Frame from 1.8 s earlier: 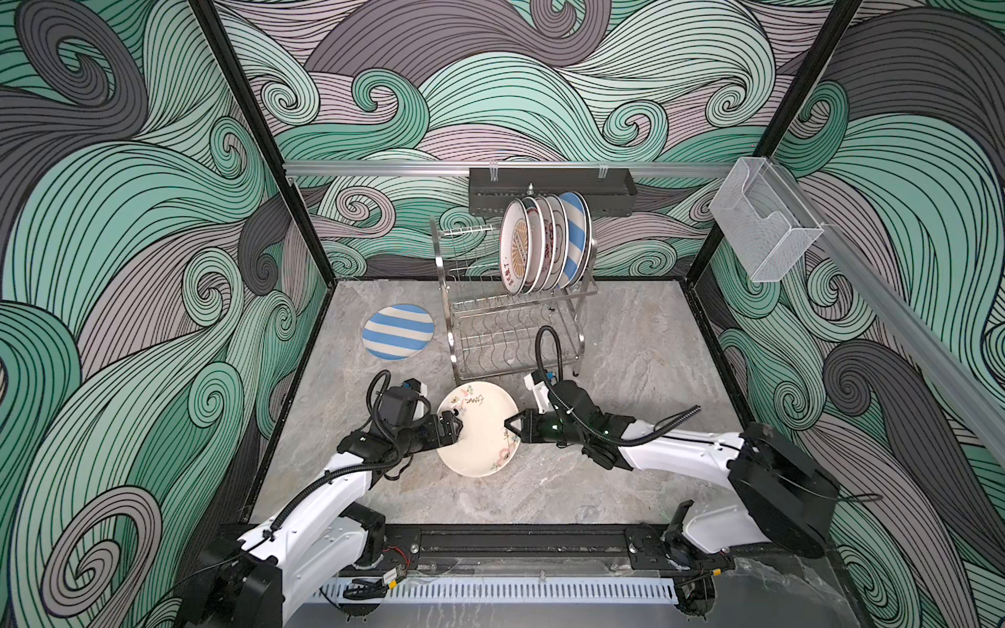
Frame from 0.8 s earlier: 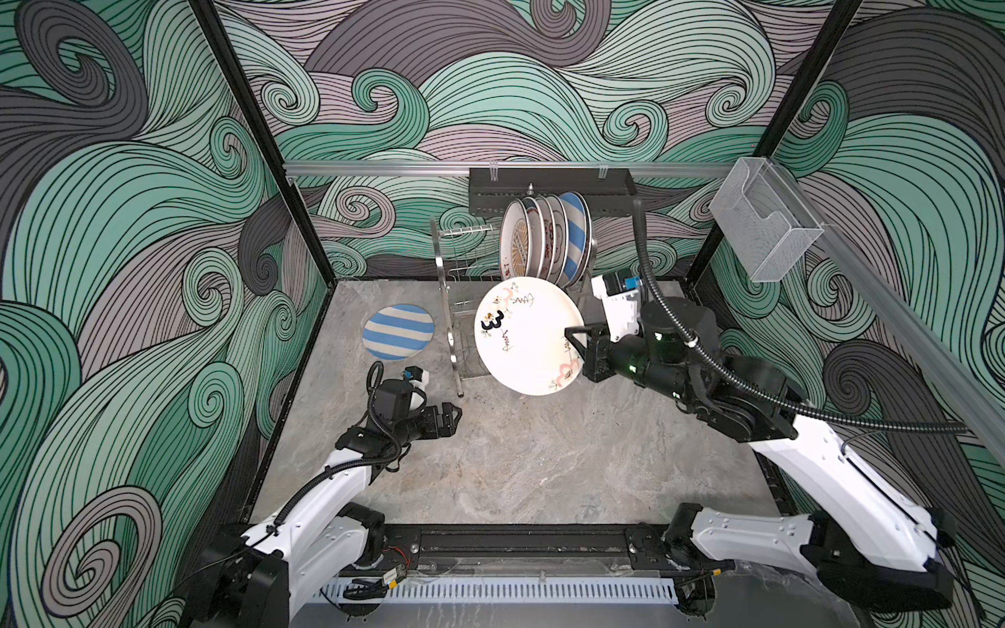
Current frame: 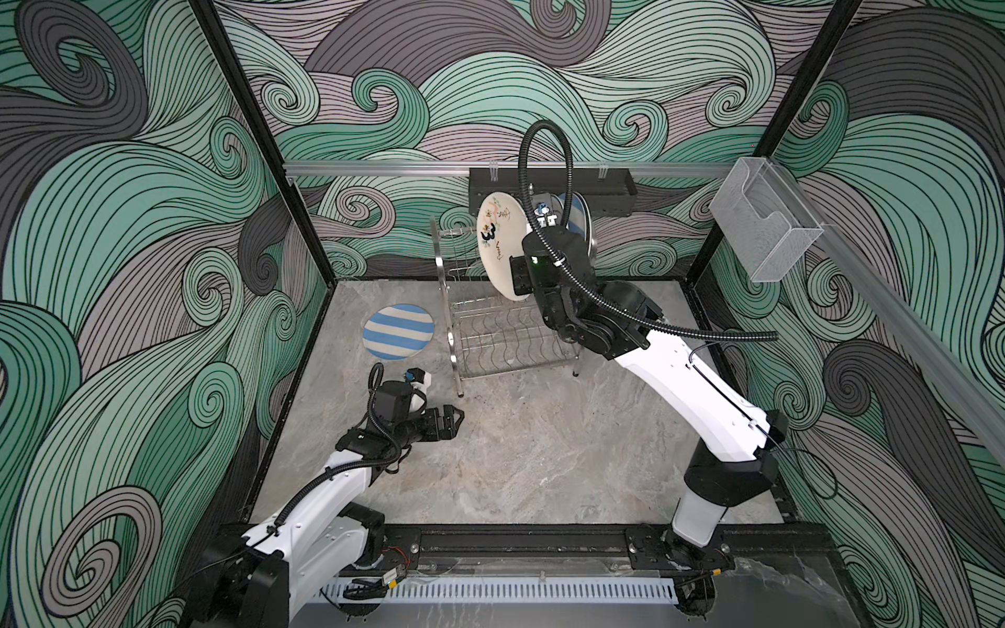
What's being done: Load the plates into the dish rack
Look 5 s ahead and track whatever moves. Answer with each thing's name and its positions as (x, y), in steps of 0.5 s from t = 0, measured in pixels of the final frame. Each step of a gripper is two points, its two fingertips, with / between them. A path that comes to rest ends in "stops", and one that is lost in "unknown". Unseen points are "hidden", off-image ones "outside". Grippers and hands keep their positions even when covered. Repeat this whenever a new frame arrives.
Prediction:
robot's left gripper: (431, 414)/(462, 414) (431, 414)/(462, 414) (431, 414)/(462, 414) (431, 414)/(462, 414) (431, 414)/(462, 414) (431, 414)/(462, 414) (411, 414)/(445, 408) (403, 350)/(440, 342) (394, 334)/(427, 323) (400, 346)/(431, 337) (393, 347)/(423, 335)
robot's right gripper: (533, 242)/(536, 241) (524, 231)/(527, 231) (519, 225)/(522, 225) (516, 227)/(519, 226) (516, 234)/(518, 234) (511, 228)/(526, 226) (538, 264)/(576, 252) (583, 415)/(610, 397) (587, 438)/(612, 421) stops

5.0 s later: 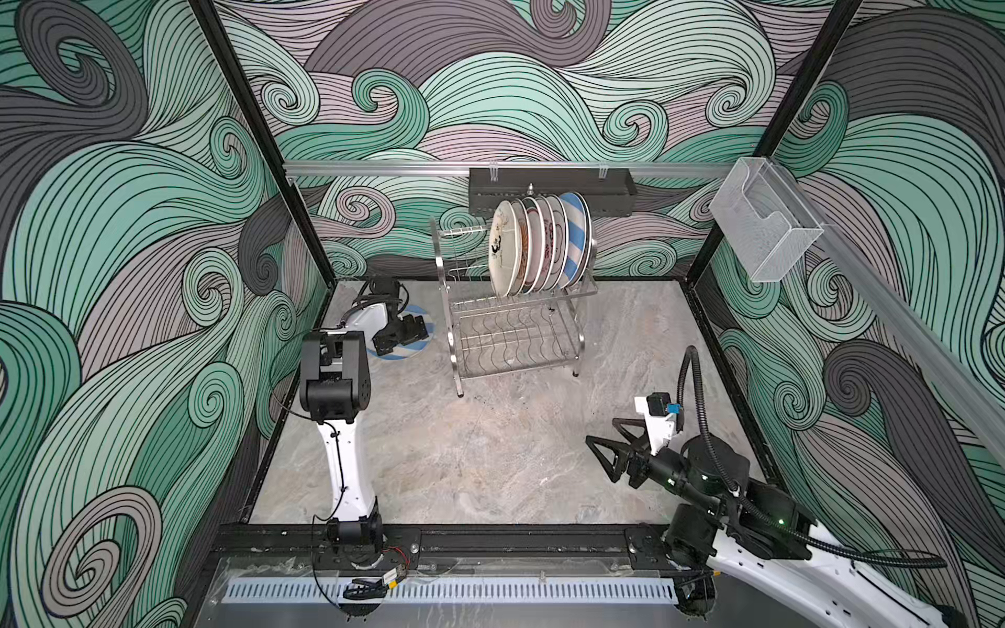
blue and white striped plate: (399, 331) (397, 341) (404, 381) (415, 425) (430, 429) (430, 429) (430, 429) (430, 429) (428, 429) (430, 430) (437, 432)
robot's left gripper: (393, 347)/(423, 335) (397, 369)/(427, 356) (415, 408)/(445, 393) (439, 447)/(470, 434) (429, 459)/(463, 445) (374, 425)/(410, 406) (386, 425)/(419, 406) (393, 428)/(425, 410) (379, 429)/(412, 410) (390, 414)/(420, 394) (399, 420)/(427, 400)
robot's right gripper: (586, 439)/(611, 422) (585, 441)/(609, 424) (584, 444)/(607, 427) (583, 448)/(606, 431) (557, 458)/(581, 442) (514, 448)/(538, 439) (475, 434)/(496, 429) (458, 437)/(478, 434) (455, 434)/(475, 431) (451, 427)/(468, 426) (457, 428)/(466, 430)

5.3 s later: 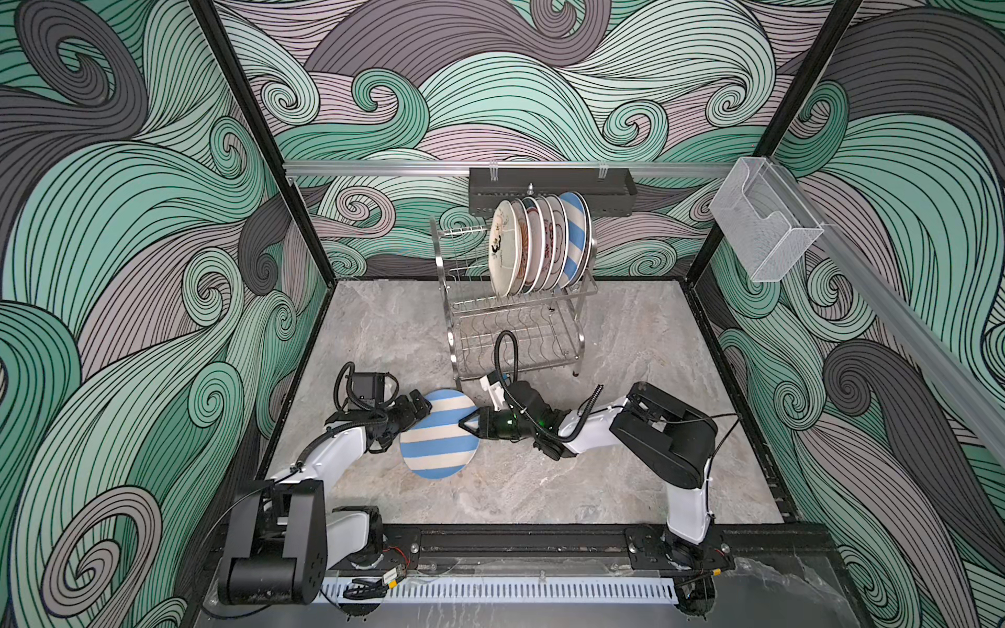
blue and white striped plate: (440, 433) (467, 429) (489, 373) (501, 288) (494, 239) (489, 232) (492, 238) (495, 244) stops
robot's left gripper: (402, 424)/(430, 404) (402, 424)/(430, 405) (406, 426)/(434, 409) (411, 426)/(439, 411) (415, 427)/(443, 414) (415, 427)/(444, 415) (416, 427)/(445, 415) (416, 428)/(445, 416) (416, 428)/(446, 416) (412, 425)/(442, 414) (364, 393)/(402, 382)
robot's right gripper: (459, 424)/(464, 425) (487, 421)/(488, 422) (551, 398)/(552, 398) (535, 289)/(538, 288) (507, 236)/(509, 235) (503, 236)/(505, 235) (507, 239)/(509, 238) (502, 247)/(505, 247) (492, 249)/(508, 248) (506, 255)/(537, 249) (653, 346)/(706, 348)

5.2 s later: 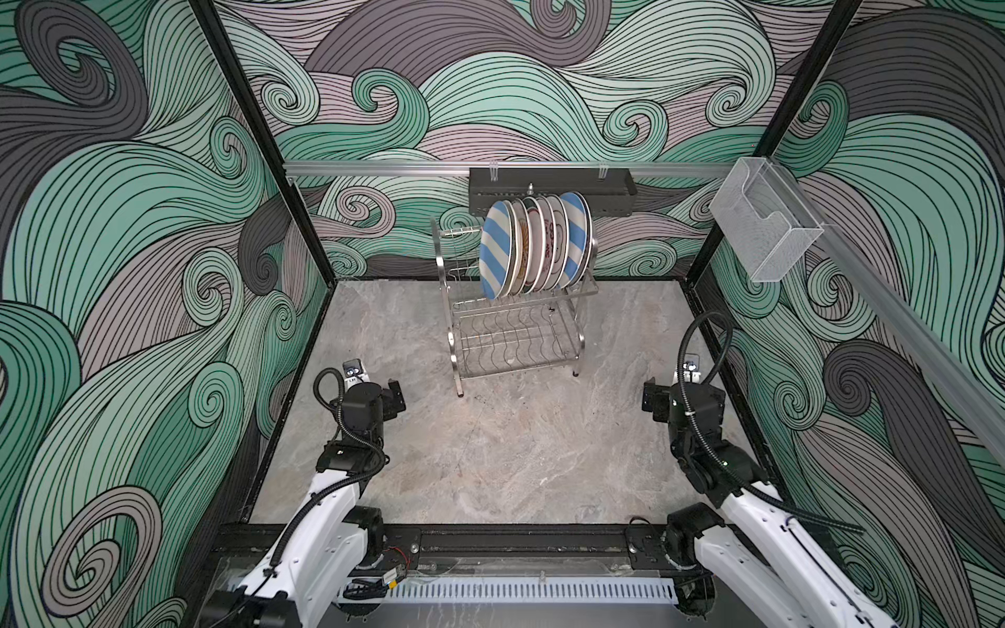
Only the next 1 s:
robot's left gripper: (348, 392)/(388, 381) (351, 378)/(389, 370) (367, 361)/(403, 359)
robot's right gripper: (654, 381)/(702, 386) (659, 377)/(698, 391) (627, 353)/(664, 356)

